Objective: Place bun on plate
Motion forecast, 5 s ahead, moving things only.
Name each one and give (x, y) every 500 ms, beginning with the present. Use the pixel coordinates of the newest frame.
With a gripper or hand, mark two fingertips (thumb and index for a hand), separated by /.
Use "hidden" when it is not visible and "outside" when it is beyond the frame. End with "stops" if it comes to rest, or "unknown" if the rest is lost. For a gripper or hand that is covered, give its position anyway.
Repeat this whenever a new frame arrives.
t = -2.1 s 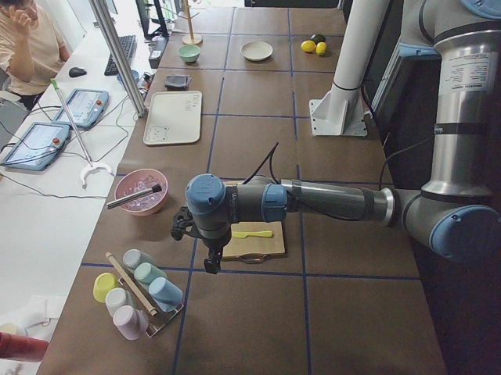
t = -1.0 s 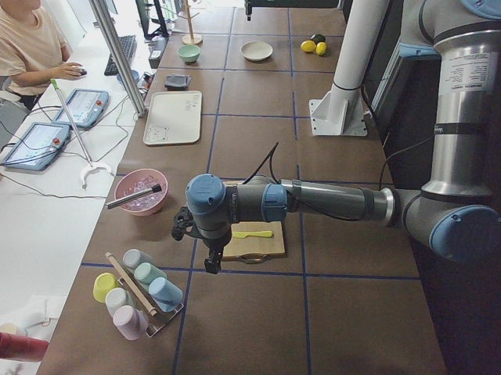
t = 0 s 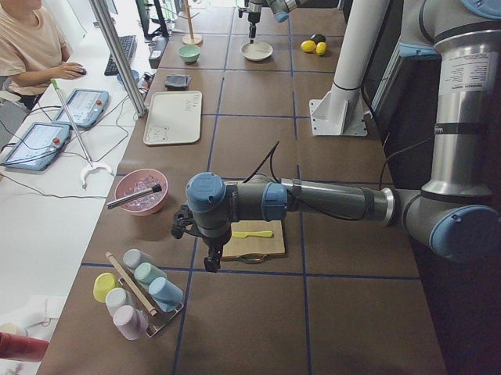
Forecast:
cream round plate: (257, 51) (257, 51) (255, 51) (246, 58) (236, 78) (241, 92) (248, 105) (252, 113) stops
hand on the right: outside outside outside (99, 40)/(104, 40) (121, 42)/(128, 41) stops
robot's right gripper: (255, 46)/(254, 41) (257, 46)/(257, 44) (254, 46)/(254, 46) (242, 51)/(242, 51) (238, 72)/(238, 72) (248, 96)/(248, 95) (254, 103)/(254, 102) (251, 101)/(252, 97) (236, 69)/(237, 62) (241, 31)/(237, 23) (255, 7)/(250, 0)

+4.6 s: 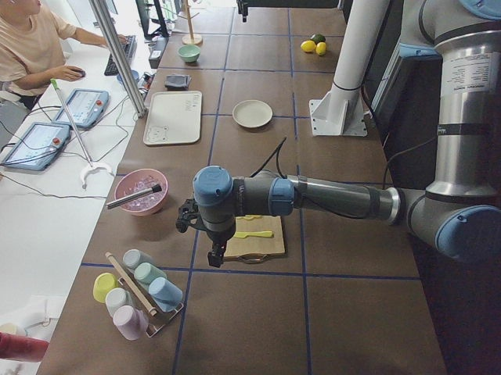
small white bun: hidden hidden hidden hidden (243, 188) (243, 188) (243, 188) (240, 180) (237, 171) (243, 153) (249, 134)
hand on the left: (78, 68)/(85, 71) (78, 68)/(84, 71) (78, 68)/(84, 71) (78, 68)/(84, 71) (78, 68)/(84, 71) (78, 68)/(84, 71) (78, 68)/(84, 71) (47, 41)/(56, 43) (14, 11)/(25, 12) (32, 28)/(41, 29) (52, 46)/(60, 49)
hand on the right: (120, 42)/(127, 42) (120, 42)/(127, 42) (120, 42)/(127, 42) (120, 42)/(127, 41) (120, 42)/(127, 41) (118, 42)/(125, 41) (108, 38)/(116, 36) (107, 38)/(115, 36) (107, 39)/(115, 37) (109, 38)/(117, 36) (112, 37)/(120, 35)
robot's left gripper: (220, 262)/(229, 235) (218, 260)/(227, 232) (208, 252)/(219, 225) (204, 218)/(216, 195) (231, 190)/(239, 171) (244, 193)/(249, 176) (241, 195)/(245, 180) (241, 191)/(243, 185) (235, 174)/(237, 170) (237, 132)/(238, 129) (252, 113)/(252, 109)
robot's right gripper: (243, 26)/(239, 19) (258, 5)/outside (265, 1)/outside stops

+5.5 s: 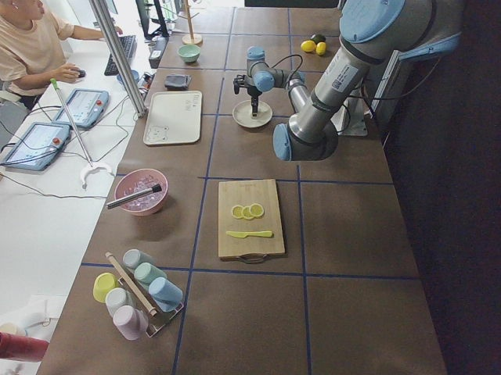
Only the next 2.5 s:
hand on the right: (114, 36)/(122, 34) (116, 36)/(124, 34) (117, 37)/(125, 35) (117, 39)/(125, 36) (120, 41)/(128, 39) (122, 42)/(131, 41)
robot's left gripper: (255, 117)/(254, 110) (242, 117)/(244, 105) (215, 146)/(224, 132) (186, 203)/(199, 183) (205, 266)/(214, 239) (213, 280)/(222, 253)

